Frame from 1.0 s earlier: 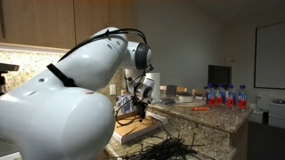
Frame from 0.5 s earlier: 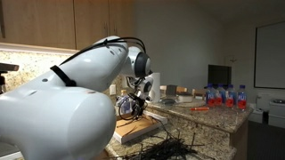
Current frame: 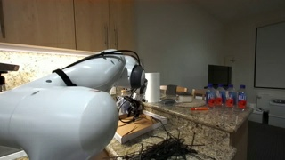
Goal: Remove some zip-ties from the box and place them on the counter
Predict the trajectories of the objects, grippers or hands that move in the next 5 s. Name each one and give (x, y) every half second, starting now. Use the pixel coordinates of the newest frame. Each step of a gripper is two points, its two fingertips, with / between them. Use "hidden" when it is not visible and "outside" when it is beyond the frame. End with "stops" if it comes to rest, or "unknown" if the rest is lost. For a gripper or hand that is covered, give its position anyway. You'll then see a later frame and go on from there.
black zip-ties: (135, 119) (135, 119) (135, 119) (135, 119) (135, 119) (137, 113) (138, 108) (142, 105) (148, 104) (152, 107) (155, 115)
gripper: (133, 122)/(129, 118) (139, 120)/(133, 117) (140, 122)/(135, 119) (139, 120)/(136, 119) (138, 119)/(137, 119) (140, 118)/(140, 117) (143, 108)/(142, 108) (147, 107)/(147, 107) (155, 106)/(155, 106) (158, 109)/(157, 109) (162, 115)/(161, 115)

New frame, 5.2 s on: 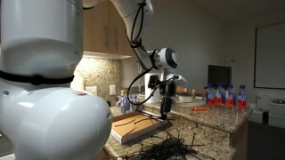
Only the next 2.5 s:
black zip-ties: (156, 119) (157, 127) (158, 135) (159, 140) stops
gripper: (164, 121)/(163, 121) (167, 129)/(166, 129) (173, 121)/(171, 117) (160, 108)/(157, 104) (150, 94)/(145, 90) (161, 84)/(151, 82)

